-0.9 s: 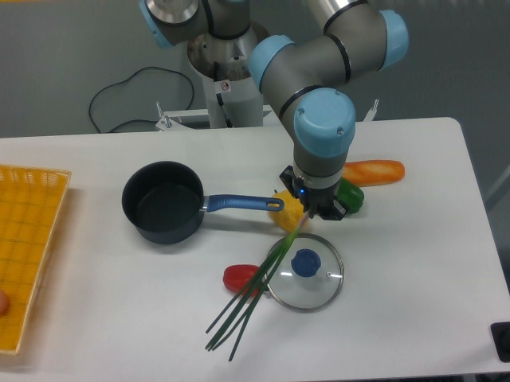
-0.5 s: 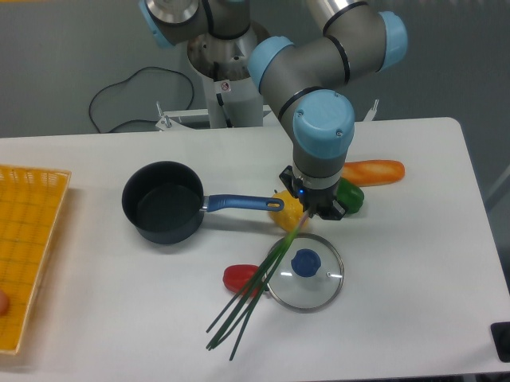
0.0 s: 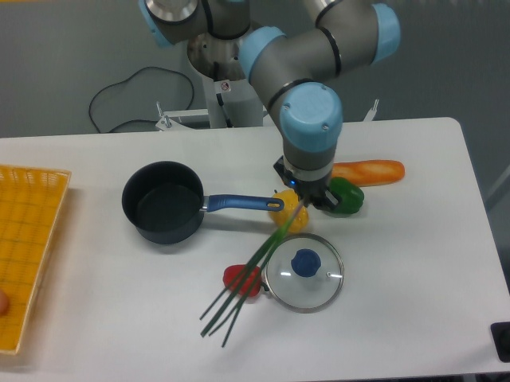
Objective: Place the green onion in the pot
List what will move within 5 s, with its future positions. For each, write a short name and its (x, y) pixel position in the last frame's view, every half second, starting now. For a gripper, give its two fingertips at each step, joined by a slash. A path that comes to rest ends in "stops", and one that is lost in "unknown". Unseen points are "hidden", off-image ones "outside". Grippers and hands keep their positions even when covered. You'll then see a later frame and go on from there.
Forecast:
green onion: (255, 267) (226, 237) (197, 201) (180, 167) (177, 155) (195, 153) (189, 161) (182, 165) (176, 168) (175, 171) (189, 181)
gripper: (313, 204)/(305, 198) (287, 171)/(279, 165) (258, 150)/(252, 143) (244, 110)/(238, 102) (232, 100)/(226, 91) (229, 106)/(223, 98) (223, 113)/(216, 105) (216, 113)/(213, 110) (208, 120)/(206, 118) (203, 128)/(202, 126) (210, 141)/(194, 120)

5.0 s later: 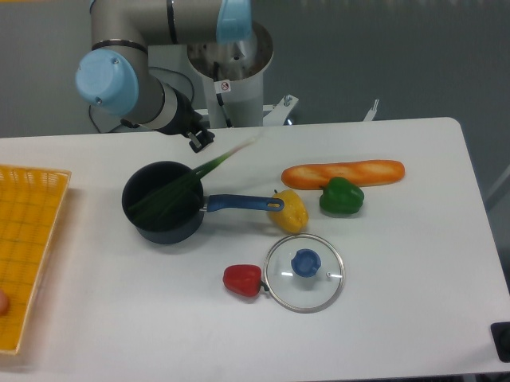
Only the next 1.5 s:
green onion: (189, 181) (194, 189) stops
gripper: (210, 141)/(194, 120) (210, 141)/(194, 120) (221, 166)/(192, 136) (245, 189)/(213, 158)

